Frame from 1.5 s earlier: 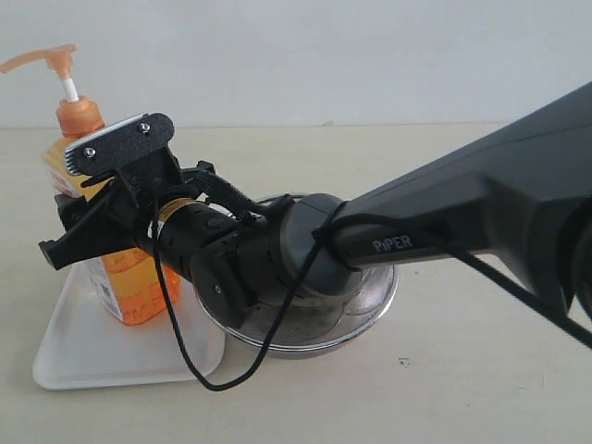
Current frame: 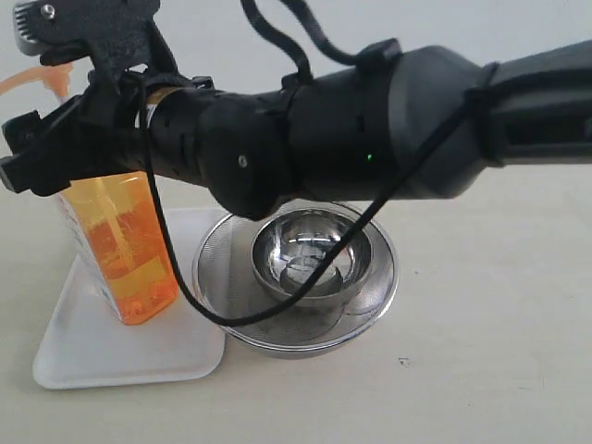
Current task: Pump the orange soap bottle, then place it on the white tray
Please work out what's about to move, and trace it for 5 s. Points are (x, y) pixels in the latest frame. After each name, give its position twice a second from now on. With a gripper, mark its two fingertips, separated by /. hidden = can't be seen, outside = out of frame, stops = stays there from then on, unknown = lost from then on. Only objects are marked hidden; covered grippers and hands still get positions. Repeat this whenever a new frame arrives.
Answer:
robot's left gripper: outside outside outside outside outside (10, 103)/(15, 102) (64, 244)/(69, 244) (67, 298)/(71, 298) (77, 288)/(82, 289) (62, 256)/(67, 257) (50, 254)/(55, 255)
robot's right gripper: (17, 139)/(111, 100) (72, 139)/(139, 111) (200, 137)/(200, 136) (368, 179)/(368, 179) (382, 184)/(383, 184) (383, 186)/(383, 185) (382, 183)/(383, 183) (383, 183)/(383, 183) (383, 183)/(383, 183) (380, 173)/(380, 173) (377, 159)/(378, 159)

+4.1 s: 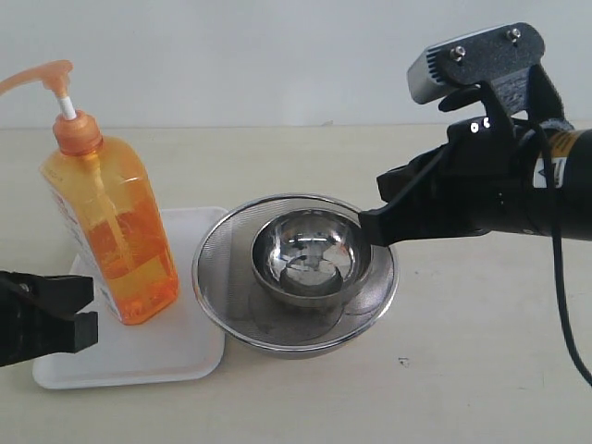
robot's left gripper: (81, 288)/(86, 288) (58, 257)/(63, 258) (50, 254)/(55, 255) stops
robot's right gripper: (383, 183)/(383, 183) (377, 164)/(378, 164) (378, 161)/(378, 161) (378, 160)/(378, 160) (378, 160)/(378, 160) (378, 160)/(378, 160) (403, 179)/(403, 179) (425, 180)/(425, 180) outside outside outside

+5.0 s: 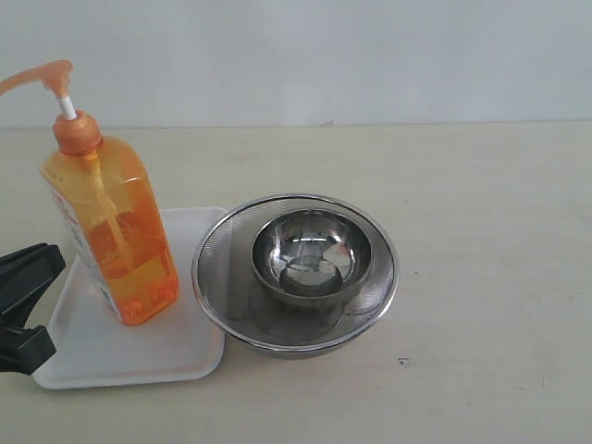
orange soap pump bottle: (107, 211) (107, 211) (107, 211) (107, 211) (107, 211) (107, 211) (108, 211) (112, 209) (115, 208) (117, 206) (115, 199)
robot's left gripper: (51, 254)/(55, 255) (51, 254)/(55, 255) (51, 254)/(55, 255) (51, 254)/(55, 255) (51, 243)/(56, 244) (99, 254)/(103, 255) (72, 239)/(131, 252) (61, 205)/(132, 206) (94, 220)/(165, 217) (68, 212)/(136, 208) (83, 192)/(88, 193)

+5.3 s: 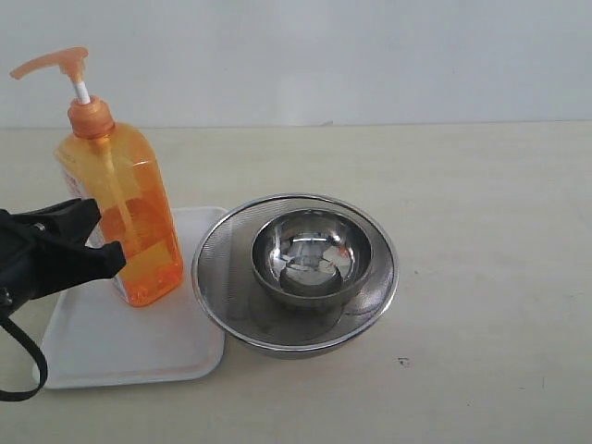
robot's left gripper: (84, 208)/(94, 208) (182, 261)/(186, 263) (222, 129)/(225, 129) (226, 160)/(230, 159) (168, 177)/(171, 177) (105, 179)/(110, 179) (56, 180)/(61, 180) outside (30, 176)/(35, 176) (65, 154)/(71, 154) (43, 135)/(48, 135)

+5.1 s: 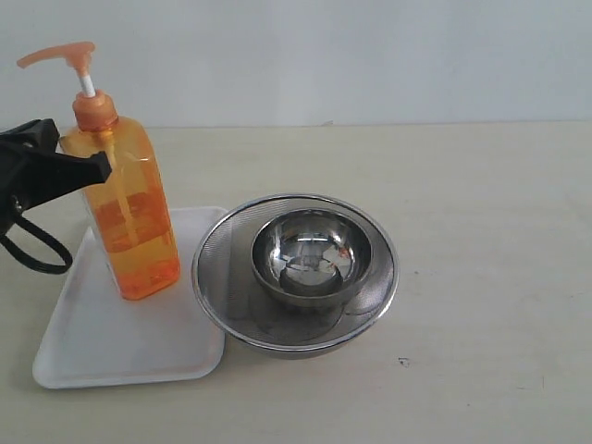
orange soap pump bottle: (119, 190) (116, 190) (116, 190) (116, 190) (116, 190) (119, 187) (122, 185) (113, 182) (103, 178) (96, 176) (96, 176)
robot's left gripper: (49, 130)/(54, 129) (9, 120)/(14, 119) outside (33, 239)/(38, 239) (80, 241)/(159, 237) (92, 217)/(178, 207) (51, 197)/(145, 185) (23, 203)/(122, 189) outside/(86, 197) (68, 188)/(163, 191) (28, 181)/(128, 172)

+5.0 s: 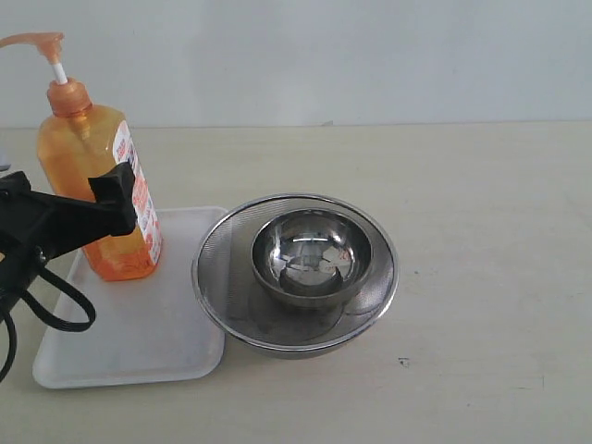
orange soap pump bottle: (96, 176) (96, 176) (96, 176) (97, 176) (93, 180) (88, 190) (97, 189) (106, 189) (113, 189) stops
robot's left gripper: (28, 181)/(128, 172) (35, 178)/(136, 177) (51, 182)/(148, 178) (61, 178)/(129, 172) (63, 177)/(127, 173) (58, 189)/(124, 189) (73, 190)/(136, 188) (78, 191)/(140, 190) (84, 189)/(146, 188) (78, 189)/(159, 189) (53, 177)/(139, 178)

